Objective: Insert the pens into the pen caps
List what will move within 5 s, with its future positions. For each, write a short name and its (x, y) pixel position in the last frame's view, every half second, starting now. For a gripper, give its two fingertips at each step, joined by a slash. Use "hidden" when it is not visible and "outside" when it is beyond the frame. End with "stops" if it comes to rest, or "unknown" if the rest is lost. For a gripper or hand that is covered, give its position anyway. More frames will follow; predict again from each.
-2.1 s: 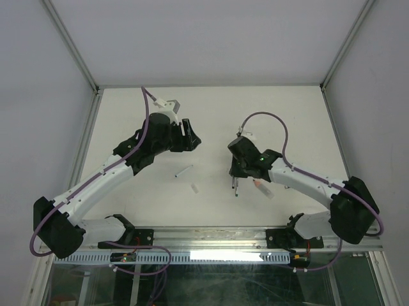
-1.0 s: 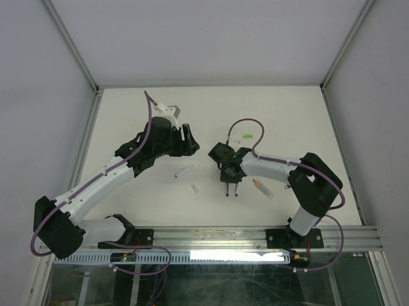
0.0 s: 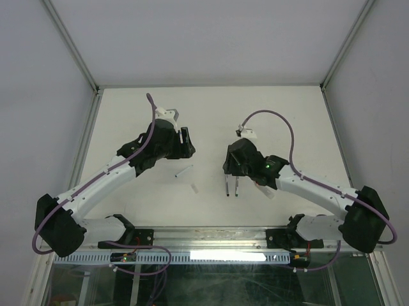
white pen with lime green end: hidden hidden hidden (177, 145) (177, 145) (177, 145) (177, 145) (178, 147) (199, 152) stops
robot's left gripper: (180, 150)/(194, 150) (178, 154)/(193, 154) (171, 150)/(186, 150) (171, 147)/(185, 149) (171, 136)/(184, 140) (172, 140)/(181, 144) (172, 144)/(179, 148) (175, 146)/(178, 147) (197, 151)/(200, 153) (198, 152)/(203, 155) (194, 158)/(198, 160)
robot's right gripper: (225, 166)/(232, 166) (225, 167)/(233, 166) (222, 167)/(230, 165) (222, 173)/(230, 170) (220, 179)/(227, 175) (218, 179)/(225, 176) (218, 178)/(224, 175) stops

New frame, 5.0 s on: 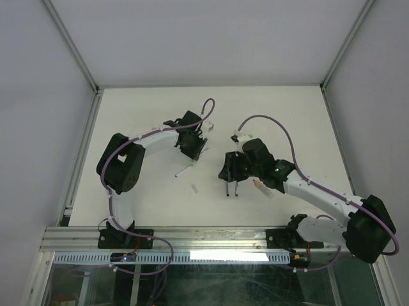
white pen with lime green end: (200, 154) (203, 156) (208, 159) hidden hidden hidden (218, 167) (216, 165) (212, 163) hidden hidden
robot's left gripper: (194, 158)/(197, 160) (198, 160)/(200, 161) (204, 163)/(207, 164) (206, 166)/(209, 168) (205, 166)/(207, 168) (206, 169)/(208, 170) (208, 170)/(210, 171) (207, 168)/(212, 170) (206, 166)/(213, 169) (205, 166)/(209, 168) (206, 167)/(208, 168)
robot's right gripper: (219, 176)/(227, 174) (225, 168)/(233, 169) (218, 158)/(225, 163) (219, 160)/(225, 165) (225, 162)/(231, 167) (218, 162)/(224, 166) (212, 158)/(218, 163) (216, 158)/(222, 162) (228, 161)/(234, 165) (231, 164)/(237, 169) (227, 166)/(233, 171)

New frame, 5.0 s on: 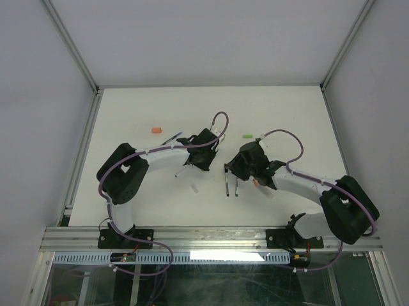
white pen with teal end: (184, 171) (184, 171) (184, 171) (184, 171) (184, 171) (184, 171) (184, 171) (184, 171) (183, 172) (177, 178) (171, 188)
robot's left gripper: (206, 167)/(208, 168) (205, 168)/(207, 169) (205, 171)/(207, 172) (201, 169)/(208, 173) (204, 166)/(211, 169) (203, 168)/(210, 171) (202, 170)/(205, 172) (206, 171)/(208, 171) (207, 173)/(209, 173) (208, 173)/(210, 174) (207, 176)/(209, 177)
robot's right gripper: (226, 166)/(232, 171) (214, 163)/(219, 168) (210, 163)/(214, 167) (211, 164)/(214, 167) (211, 165)/(214, 168) (212, 166)/(214, 168) (212, 166)/(214, 168) (210, 165)/(213, 168) (208, 166)/(211, 169) (208, 167)/(209, 169) (207, 170)/(208, 171)

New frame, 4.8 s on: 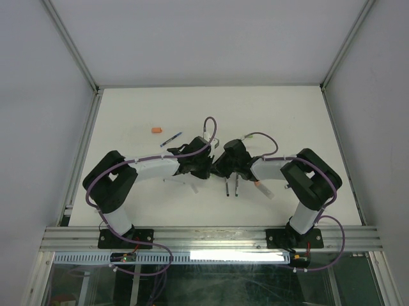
white pen with teal end: (174, 182) (169, 197) (166, 211) hidden hidden hidden hidden hidden (171, 200) stops
robot's left gripper: (208, 175)/(209, 176) (204, 169)/(206, 170) (165, 138)/(169, 137) (154, 134)/(157, 132) (153, 133)/(157, 131) (152, 133)/(156, 131) (153, 134)/(157, 133) (152, 134)/(156, 133) (152, 138)/(157, 136) (152, 138)/(157, 137) (153, 142)/(158, 140)
robot's right gripper: (207, 169)/(209, 170) (208, 171)/(210, 172) (189, 185)/(196, 182) (165, 221)/(168, 210) (163, 216)/(164, 213) (169, 202)/(169, 201) (169, 200)/(172, 196) (177, 199)/(181, 192) (200, 171)/(206, 165) (205, 175)/(210, 170) (208, 173)/(209, 172)

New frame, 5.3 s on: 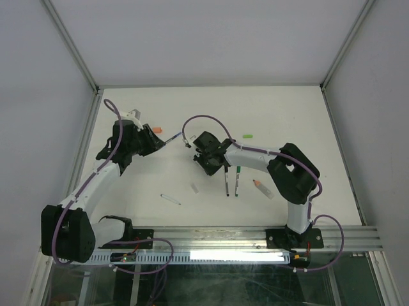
white pen with lime green end: hidden hidden (203, 165) (200, 164) (197, 163) (196, 162) (197, 161) (198, 162) (209, 159) (235, 148) (263, 145)
robot's left gripper: (159, 145)/(164, 143) (176, 151)/(182, 149) (182, 155)/(190, 150) (186, 158)/(195, 152) (192, 155)/(196, 152) (195, 152)/(196, 151) (195, 154)/(196, 153) (196, 154)/(198, 153) (194, 154)/(200, 150) (200, 130)/(208, 128) (221, 121)/(231, 122)
robot's right gripper: (208, 173)/(209, 172) (207, 172)/(208, 171) (208, 172)/(209, 172) (203, 169)/(204, 169) (198, 168)/(199, 167) (196, 167)/(197, 167) (192, 164)/(198, 163) (190, 165)/(193, 164) (194, 165)/(195, 164) (229, 155)/(230, 155) (259, 147)/(261, 147)

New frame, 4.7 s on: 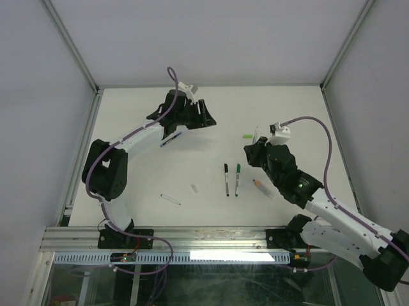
white pen with lime green end: (254, 142) (271, 148) (281, 154) (282, 157) (282, 157) (281, 158) (273, 157) (269, 156) stops
lime green pen cap: (247, 136) (247, 136) (247, 136) (247, 136) (247, 135) (241, 141) (219, 154) (209, 165) hidden (206, 165) (206, 165)
robot's left gripper: (207, 124)/(216, 123) (235, 122)/(244, 126) (241, 129)/(247, 137) (243, 130)/(248, 137) (247, 135)/(249, 138) (244, 139)/(245, 141) (217, 155)/(218, 157) (205, 165)/(208, 169) (200, 164)/(204, 169) (195, 159)/(200, 165) (193, 160)/(198, 165)
robot's right gripper: (247, 147)/(248, 147) (267, 149)/(268, 150) (273, 157)/(274, 157) (274, 160)/(275, 160) (273, 160)/(275, 161) (273, 161)/(274, 161) (266, 160)/(267, 160) (261, 159)/(263, 159) stops

